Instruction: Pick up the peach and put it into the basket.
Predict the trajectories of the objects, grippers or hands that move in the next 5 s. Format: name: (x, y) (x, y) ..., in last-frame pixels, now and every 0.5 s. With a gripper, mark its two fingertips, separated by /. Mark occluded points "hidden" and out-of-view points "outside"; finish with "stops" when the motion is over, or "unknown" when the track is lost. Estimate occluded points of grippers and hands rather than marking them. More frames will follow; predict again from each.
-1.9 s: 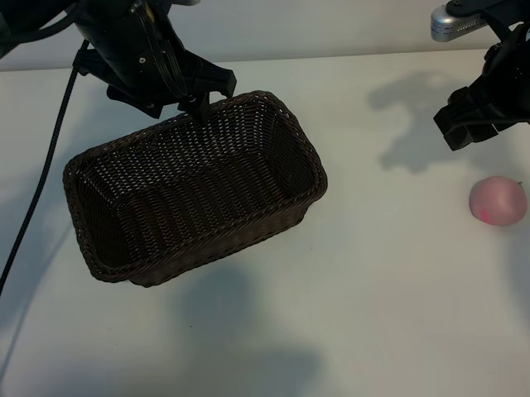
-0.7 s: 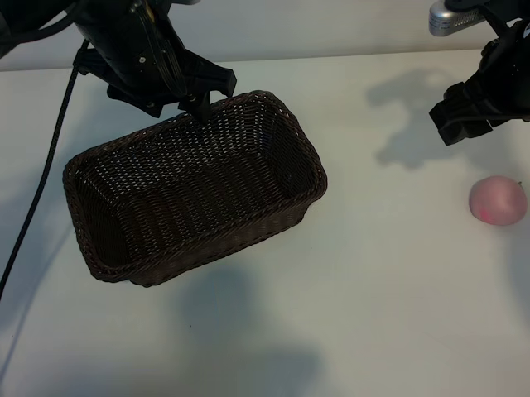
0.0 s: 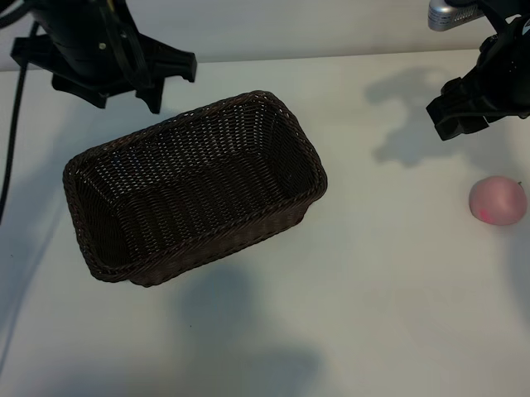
dark brown wicker basket: (195, 189) (195, 189) (195, 189) (195, 189) (195, 189) (195, 188) (196, 188) (199, 187) (207, 192) (215, 190) (237, 183)
robot's left gripper: (112, 99)/(160, 103) (58, 188)/(109, 187) (48, 223)/(94, 209) (71, 219)/(111, 202) (93, 239)/(132, 223) (97, 238)/(135, 223) (98, 238)/(135, 223) (100, 242)/(137, 227) (107, 237)/(133, 227) (113, 225)/(138, 213) (138, 193)/(158, 182)

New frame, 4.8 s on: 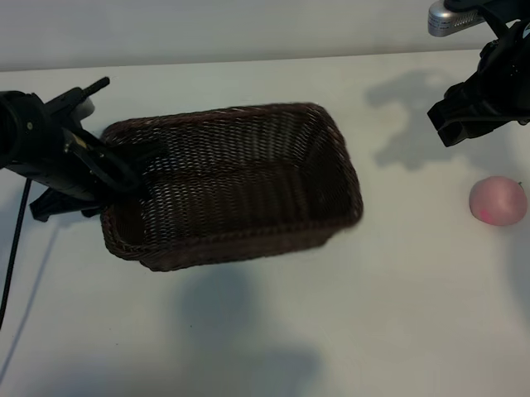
dark brown wicker basket: (230, 186) (252, 178) (269, 162) (286, 145) (302, 128) (308, 136) (312, 143) stops
robot's left gripper: (129, 203)/(150, 192) (150, 184)/(170, 173) (139, 151)/(157, 138) (165, 114)/(183, 102) (210, 130)/(227, 119) (220, 149)/(236, 137) (217, 157)/(241, 141) (187, 137)/(227, 120) (81, 124)/(131, 121) outside outside

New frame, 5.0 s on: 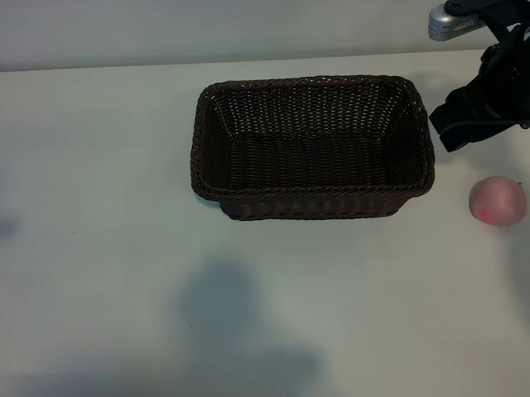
pink peach: (498, 200) (498, 200) (498, 200) (498, 200) (498, 200) (498, 199) (503, 183) (510, 143) (485, 86) (380, 106) (333, 154)
robot's right gripper: (432, 153)/(467, 137) (432, 153)/(467, 137) (432, 153)/(467, 137) (441, 145)/(479, 132) (477, 179)/(517, 174) (473, 198)/(511, 195) (481, 205)/(488, 204) (504, 130)/(507, 129) (476, 79)/(479, 79) (339, 113)/(342, 112) (306, 167)/(309, 166)

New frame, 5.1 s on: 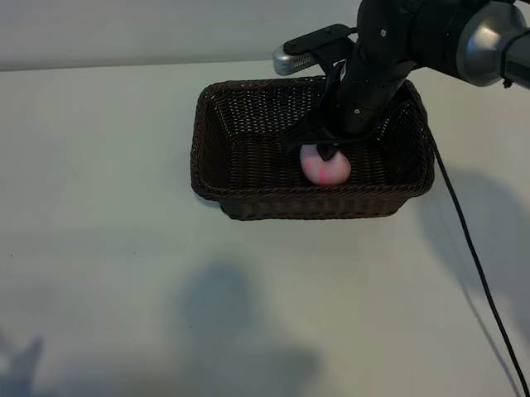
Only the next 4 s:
pink peach: (325, 162) (318, 180) stops
robot's right gripper: (306, 168)/(309, 166) (284, 165)/(322, 148) (355, 90)/(394, 75) outside outside outside outside outside outside

